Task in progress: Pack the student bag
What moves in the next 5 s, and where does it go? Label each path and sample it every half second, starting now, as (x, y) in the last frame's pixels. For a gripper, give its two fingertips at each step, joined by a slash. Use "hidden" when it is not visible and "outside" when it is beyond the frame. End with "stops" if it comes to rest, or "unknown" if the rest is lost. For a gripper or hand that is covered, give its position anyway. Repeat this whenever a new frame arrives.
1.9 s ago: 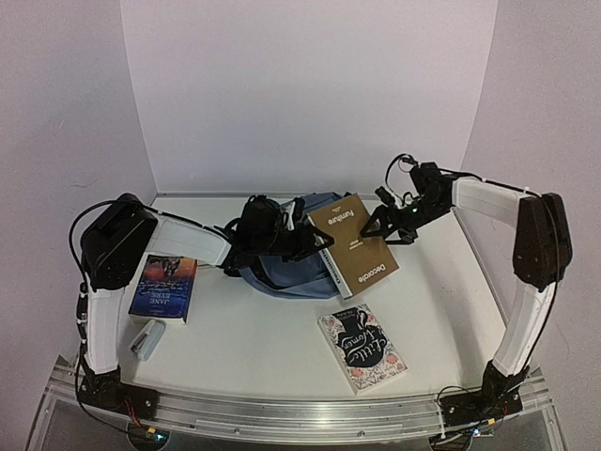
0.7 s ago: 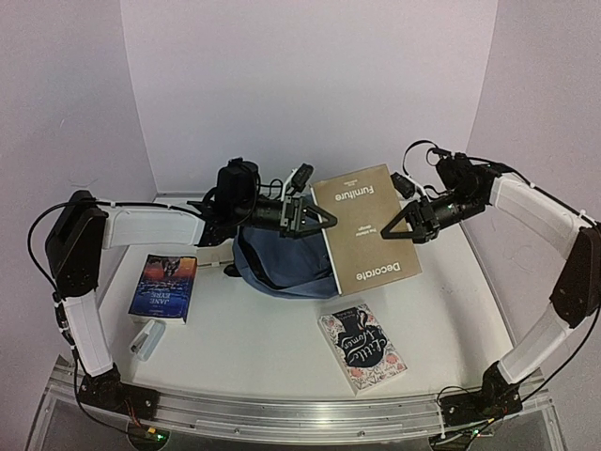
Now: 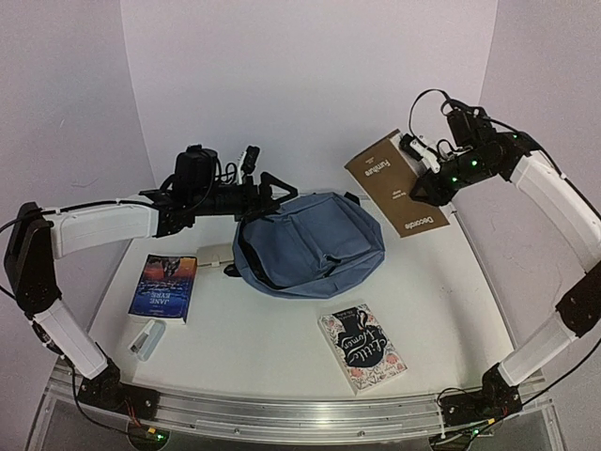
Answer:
Decorate Furniture book: (398, 183) (380, 170) (372, 190) (363, 217) (358, 226) (353, 236) (346, 226) (294, 169) (275, 156) (279, 156) (300, 164)
robot's left gripper: (278, 205)/(295, 193) (261, 205)/(282, 192) (254, 204)/(276, 195) (278, 200)/(290, 192) (308, 222)/(309, 203) (326, 229)/(325, 215) (325, 223)/(324, 213) (265, 171)/(264, 161) (244, 168)/(244, 158) (261, 173)/(261, 163) (285, 195)/(285, 185)
robot's right gripper: (412, 194)/(421, 185) (407, 176)/(411, 159) (391, 189)/(392, 176) (386, 219)/(388, 208) (379, 230)/(381, 220) (377, 231)/(378, 221) (380, 232)/(384, 213) (409, 200)/(421, 157) (408, 191)/(436, 181) (362, 172)/(376, 195) (350, 179)/(365, 203)

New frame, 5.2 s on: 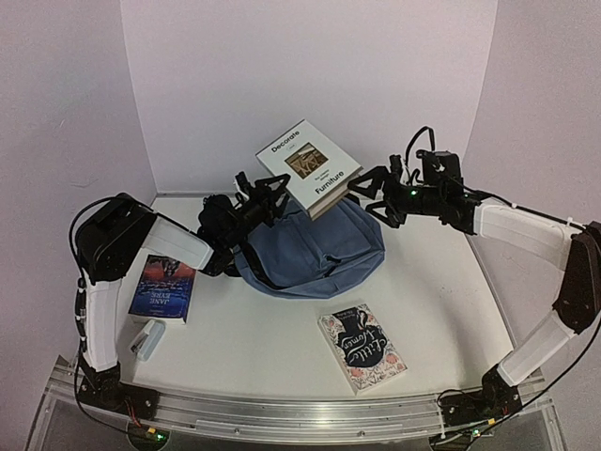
Decorate Furniture book: (309, 168) (327, 174) (332, 171) (339, 184) (346, 203) (329, 228) (319, 227) (302, 217) (285, 212) (269, 207) (267, 214)
blue backpack: (308, 245) (308, 245) (308, 245) (308, 245) (308, 245) (308, 245) (308, 245) (308, 245) (310, 245) (313, 244) (350, 240)
robot's left gripper: (290, 188)/(288, 177) (310, 192)/(307, 182) (316, 191)/(313, 180) (298, 237)/(298, 211) (271, 198)/(280, 188) (280, 223)/(279, 211) (286, 226)/(284, 220) (273, 224)/(273, 218) (247, 205)/(249, 197) (237, 215)/(241, 206) (240, 226)/(245, 217)
robot's right gripper: (349, 186)/(365, 208) (345, 182)/(359, 200) (352, 180)/(359, 190) (372, 173)/(378, 181) (379, 208)/(383, 213) (367, 229)/(369, 233) (359, 226)/(360, 230) (355, 196)/(364, 204) (356, 198)/(378, 197) (369, 224)/(381, 222) (415, 222)/(423, 222)

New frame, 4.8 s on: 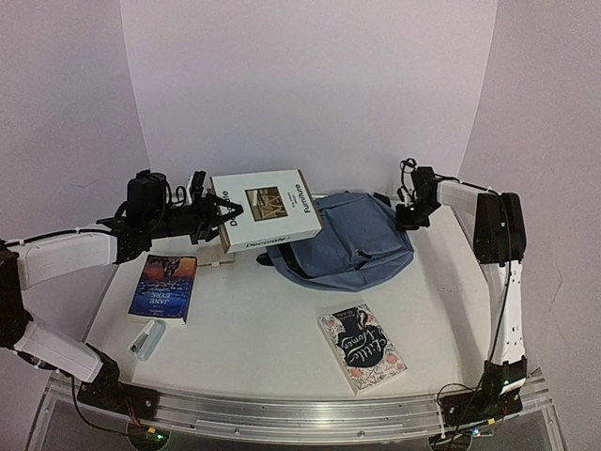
Decorate Furniture book: (267, 210) (267, 220) (229, 220) (227, 221) (233, 222) (262, 232) (297, 239) (325, 228) (339, 232) (338, 240) (345, 249)
blue backpack: (339, 241) (363, 239) (362, 239) (362, 239) (361, 241) (335, 243) (335, 243) (336, 243) (336, 252) stops
robot's left gripper: (236, 218)/(241, 210) (238, 227)/(243, 218) (204, 228)/(210, 218) (201, 230)/(207, 219) (207, 230)/(212, 219) (234, 240)/(238, 229) (271, 245)/(274, 234) (296, 233)/(299, 223) (309, 236)/(313, 227) (305, 246)/(310, 236) (324, 249)/(329, 239)
robot's right gripper: (399, 228)/(399, 228) (407, 208)/(425, 208) (319, 215)/(341, 208) (311, 244)/(328, 233) (327, 226)/(327, 226) (328, 191)/(328, 191) (321, 194)/(321, 194) (311, 198)/(311, 198) (311, 200)/(311, 200) (319, 198)/(319, 198) (315, 197)/(315, 197)

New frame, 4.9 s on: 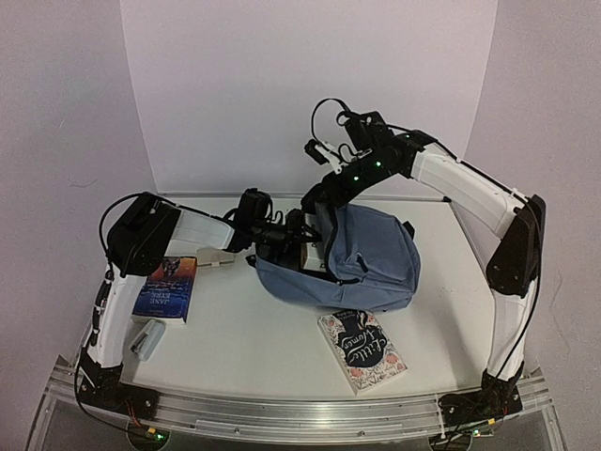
blue backpack: (338, 256) (332, 256) (332, 253) (340, 248) (346, 244) stops
floral Little Women book: (362, 347) (362, 347) (362, 347) (362, 347) (362, 347) (361, 346) (361, 344) (361, 342) (358, 340) (347, 334) (339, 333)
robot's left gripper: (318, 249)/(323, 240) (316, 261)/(329, 242) (289, 242)/(311, 221) (274, 246)/(296, 226) (267, 254)/(291, 240) (287, 301)/(309, 292) (311, 332)/(328, 325) (329, 328)/(337, 325) (344, 316)/(350, 313) (338, 307)/(341, 307) (339, 298)/(342, 299)
robot's right gripper: (316, 199)/(316, 199) (314, 198)/(314, 198) (357, 207)/(357, 207) (370, 229)/(377, 227) (368, 214)/(395, 208) (383, 246)/(406, 244) (382, 301)/(397, 303) (371, 323)/(383, 328) (370, 325)/(380, 329) (371, 296)/(386, 297) (378, 308)/(384, 303)

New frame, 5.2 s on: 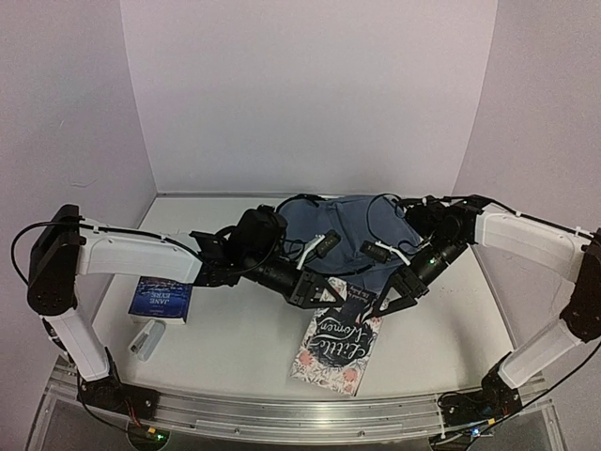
floral Little Women book: (338, 336) (341, 332) (339, 318) (326, 250) (312, 193) (290, 199) (268, 206) (210, 218) (199, 231) (193, 240) (196, 240)
robot's left gripper: (340, 301)/(342, 302) (342, 296)/(344, 298) (325, 271)/(340, 281) (277, 242)/(293, 234) (288, 236)/(293, 223) (294, 225)/(294, 221) (255, 223)/(257, 218) (197, 241)/(201, 236) (186, 249)/(190, 244) (190, 254)/(194, 249) (192, 255)/(196, 249)
robot's right gripper: (374, 313)/(378, 307) (368, 307)/(371, 304) (365, 291)/(366, 290) (358, 200)/(360, 202) (348, 189)/(349, 192) (345, 198)/(346, 202) (336, 197)/(353, 202) (279, 233)/(305, 220) (278, 241)/(298, 227) (291, 260)/(305, 249) (264, 240)/(290, 225)

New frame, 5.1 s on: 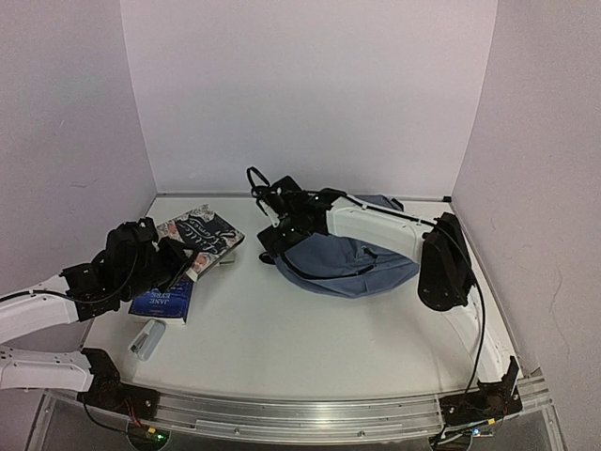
Decorate Furniture book: hidden hidden hidden hidden hidden (357, 250) (359, 255) (358, 256) (355, 256) (352, 261) (351, 262)
blue backpack: (347, 245) (348, 252) (350, 260) (350, 260) (350, 260) (349, 256) (348, 254) (344, 255) (341, 257) (337, 259) (336, 261)
floral Little Women book: (196, 241) (196, 240) (198, 243) (200, 246) (202, 247) (240, 250) (283, 254) (316, 240) (338, 232) (338, 245) (332, 245)
robot's left gripper: (191, 254)/(195, 249) (191, 254)/(195, 248) (195, 259)/(199, 254) (195, 258)/(199, 253) (195, 258)/(199, 253) (226, 261)/(231, 257) (271, 266)/(274, 262) (303, 256)/(305, 250) (320, 243)/(323, 238) (311, 256)/(322, 241) (301, 265)/(313, 250)
robot's right gripper: (267, 247)/(290, 232) (295, 274)/(295, 274) (306, 278)/(309, 276) (295, 282)/(306, 273) (307, 272)/(307, 272) (326, 220)/(326, 220) (327, 203)/(327, 203) (322, 202)/(322, 202) (315, 204)/(315, 204) stops

